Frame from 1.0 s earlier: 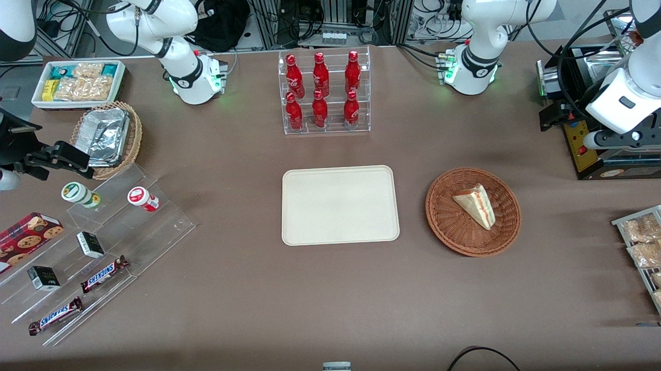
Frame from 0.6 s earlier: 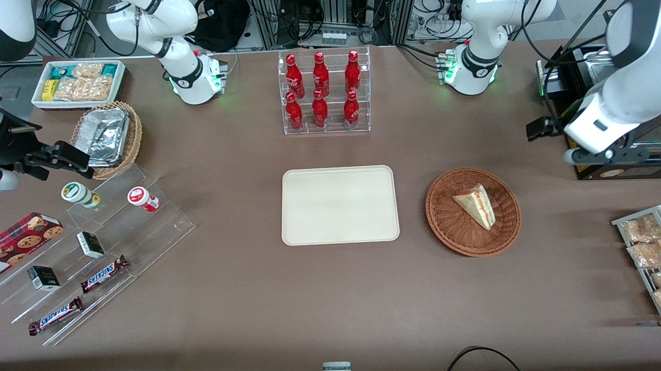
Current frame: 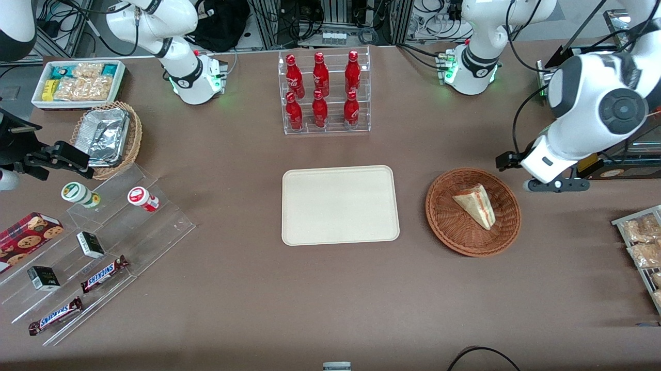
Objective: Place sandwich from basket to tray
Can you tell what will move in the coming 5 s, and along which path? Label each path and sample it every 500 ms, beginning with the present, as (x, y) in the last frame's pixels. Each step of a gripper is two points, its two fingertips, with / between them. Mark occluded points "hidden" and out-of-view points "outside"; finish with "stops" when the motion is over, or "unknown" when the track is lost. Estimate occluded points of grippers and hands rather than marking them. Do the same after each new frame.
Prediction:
wrapped triangular sandwich: (476, 205) (476, 205) (476, 205) (476, 205) (476, 205) (476, 205) (470, 204) (458, 202) hidden hidden (346, 208)
gripper: (502, 168)/(536, 167) (484, 183)/(514, 178) (470, 195)/(495, 182) (466, 203)/(485, 185) (470, 206)/(487, 187) (472, 203)/(479, 192) (480, 198)/(483, 195) (453, 192)/(457, 191) (400, 192)/(404, 192) (357, 193)/(362, 193) (344, 197)/(348, 196)

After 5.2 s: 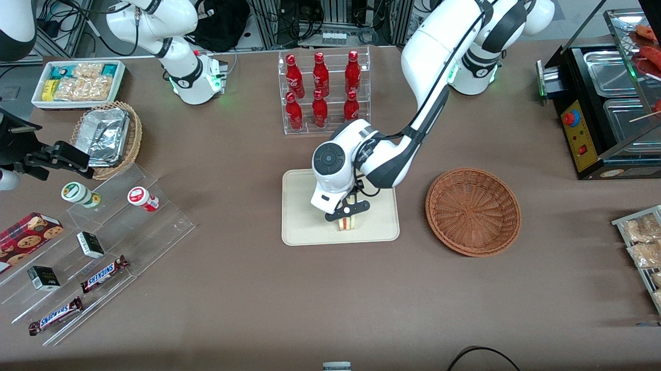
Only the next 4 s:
gripper: (342, 198)/(346, 197) (338, 200)/(342, 199) (334, 197)/(339, 195) (326, 202)/(348, 195) (339, 201)/(369, 193) (414, 200)/(448, 194) (478, 187)/(515, 185) (501, 163)/(540, 161) (520, 141)/(561, 140)

